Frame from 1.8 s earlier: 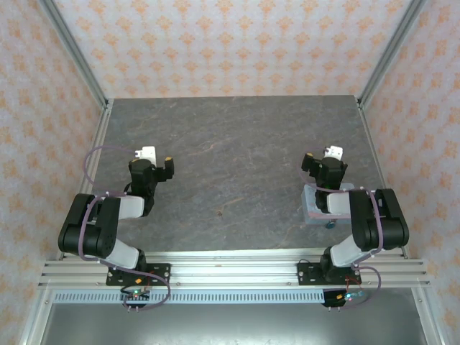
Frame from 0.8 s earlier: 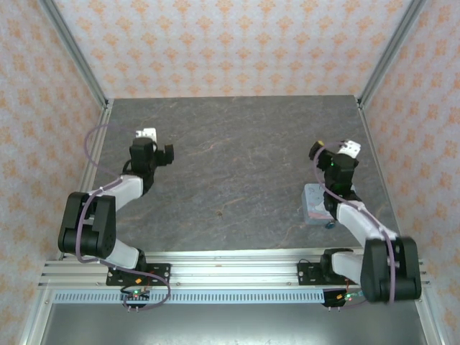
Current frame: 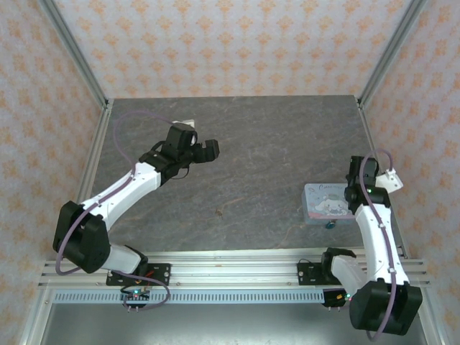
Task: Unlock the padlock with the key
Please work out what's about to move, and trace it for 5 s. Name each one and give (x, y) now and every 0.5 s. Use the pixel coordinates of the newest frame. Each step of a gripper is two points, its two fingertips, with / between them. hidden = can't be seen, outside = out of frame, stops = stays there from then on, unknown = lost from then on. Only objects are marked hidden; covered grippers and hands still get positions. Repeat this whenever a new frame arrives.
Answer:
light blue cartoon tin box: (328, 203) (328, 203) (281, 193) (277, 191) (273, 189) (269, 184) (260, 177) (249, 172) (241, 168) stops
small teal padlock: (330, 225) (330, 225) (293, 210) (288, 208) (282, 207) (276, 202) (262, 197) (250, 192) (241, 188) (241, 188) hidden
robot's left gripper: (189, 149)/(214, 146) (191, 147)/(215, 145) (192, 147)/(217, 144) (201, 162)/(224, 154) (234, 188)/(257, 180) (246, 191)/(266, 180) (231, 167)/(247, 152) (219, 161)/(234, 145) (210, 160)/(226, 145) (192, 155)/(207, 139) (180, 166)/(198, 152)
robot's right gripper: (363, 179)/(378, 205) (341, 182)/(354, 203) (289, 166)/(302, 181) (289, 159)/(303, 175) (291, 164)/(304, 179) (287, 164)/(298, 177) (269, 164)/(279, 178) (256, 158)/(266, 171) (260, 149)/(273, 168) (296, 143)/(310, 161) (242, 174)/(255, 177)

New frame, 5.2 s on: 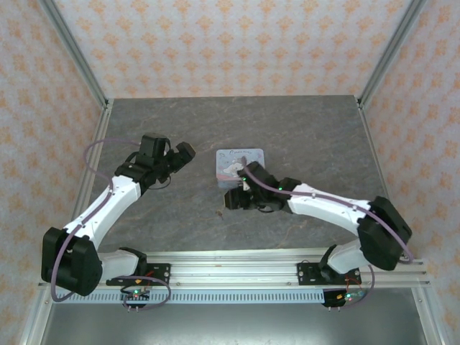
small metal keys on a ring: (219, 213) (219, 213) hidden hidden hidden hidden hidden (243, 178) (246, 169) stops
robot's left gripper: (172, 168)/(191, 153) (162, 169)/(178, 151) (161, 170)/(176, 151) (160, 170)/(175, 151) (161, 172)/(175, 153) (164, 176)/(178, 157) (190, 185)/(203, 167) (210, 178)/(218, 170) (233, 175)/(240, 172) (242, 172)/(247, 169) (244, 170)/(248, 168)
robot's right gripper: (228, 201)/(242, 200) (216, 209)/(227, 204) (213, 214)/(224, 208) (215, 215)/(224, 209) (218, 212)/(219, 211) (230, 210)/(230, 210) (244, 195)/(244, 195) (251, 172)/(251, 172) (253, 167)/(253, 167) stops

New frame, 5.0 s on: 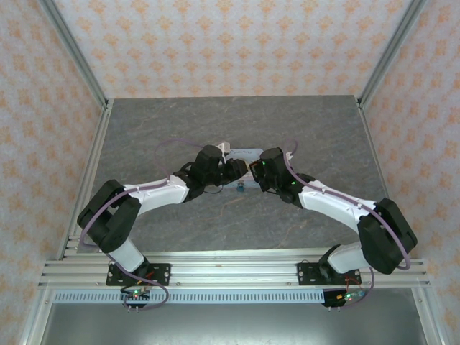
small metal keys on a ring: (247, 168) (248, 168) (249, 169) (252, 166) (255, 164) (256, 164) (256, 164) (255, 163) (262, 164) (257, 165) (254, 163)
robot's left gripper: (244, 170)/(248, 168) (245, 169)/(248, 168) (247, 170)/(247, 170) (242, 161)/(242, 161) (252, 160)/(252, 160) (254, 162)/(254, 162) (254, 161)/(254, 161) (254, 160)/(254, 160) (237, 150)/(245, 139) (242, 161)/(246, 149) (247, 163)/(250, 153)
robot's right gripper: (252, 166)/(252, 166) (252, 166)/(252, 166) (253, 166)/(253, 168) (272, 148)/(278, 162) (261, 150)/(266, 155) (256, 154)/(259, 158) (256, 158)/(257, 160) (258, 159)/(258, 159) (267, 159)/(267, 159) (260, 161)/(260, 161) (257, 160)/(257, 160)

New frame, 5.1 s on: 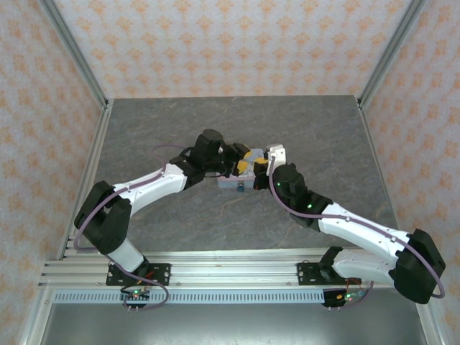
small metal keys on a ring: (254, 163) (254, 163) (253, 162) (247, 161) (241, 158) (233, 149) (224, 143) (230, 137) (232, 137) (233, 137) (235, 140)
robot's left gripper: (247, 163)/(251, 154) (253, 163)/(255, 155) (256, 160)/(256, 159) (251, 155)/(251, 155) (239, 152)/(239, 152) (231, 138)/(231, 138) (217, 129)/(217, 129) (224, 125)/(224, 125) (227, 126)/(227, 126) (228, 126)/(228, 126) (231, 125)/(231, 125)
robot's right gripper: (257, 160)/(257, 160) (258, 160)/(258, 160) (258, 159)/(258, 159) (261, 155)/(284, 155) (272, 142)/(299, 150) (278, 141)/(300, 156) (258, 139)/(259, 155) (242, 131)/(238, 146) (236, 129)/(232, 141) (234, 133)/(232, 138) (234, 135)/(234, 136)

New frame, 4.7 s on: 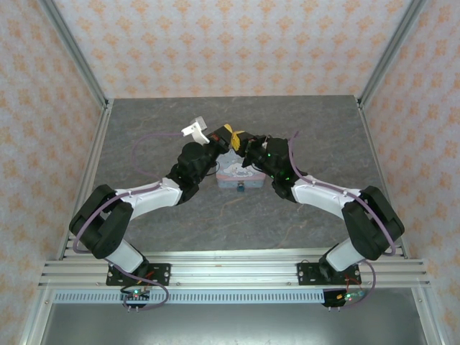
small metal keys on a ring: (233, 137) (236, 142) (241, 153) (245, 165) stops
robot's left gripper: (228, 126)/(228, 126) (234, 130)/(235, 129) (230, 150)/(239, 140) (238, 162)/(245, 155) (241, 162)/(245, 157) (242, 163)/(245, 159) (245, 159)/(245, 159) stops
robot's right gripper: (233, 135)/(233, 136) (240, 140)/(240, 140) (249, 155)/(249, 155) (248, 163)/(248, 163) (248, 166)/(248, 166) (248, 166)/(248, 166) (248, 166)/(248, 166) (249, 166)/(249, 166) (251, 165)/(251, 165) (252, 164)/(252, 164) (262, 157)/(270, 175)

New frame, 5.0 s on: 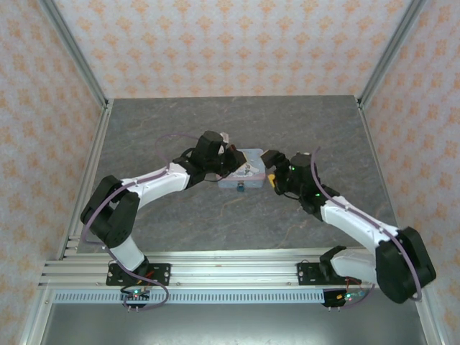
small metal keys on a ring: (248, 166) (247, 158) (246, 151) (245, 143) (246, 145) (246, 145) (247, 144) stops
robot's left gripper: (246, 160)/(246, 160) (243, 142)/(243, 142) (244, 145)/(244, 145) (242, 136)/(242, 136) (244, 139)/(244, 139) stops
robot's right gripper: (262, 157)/(269, 175) (265, 157)/(277, 168) (258, 141)/(260, 146) (254, 136)/(254, 140) (249, 138)/(249, 142) (247, 140)/(248, 144) (247, 142)/(247, 145) (247, 143)/(247, 150) (251, 142)/(252, 150) (257, 138)/(258, 144) (249, 139)/(250, 144)

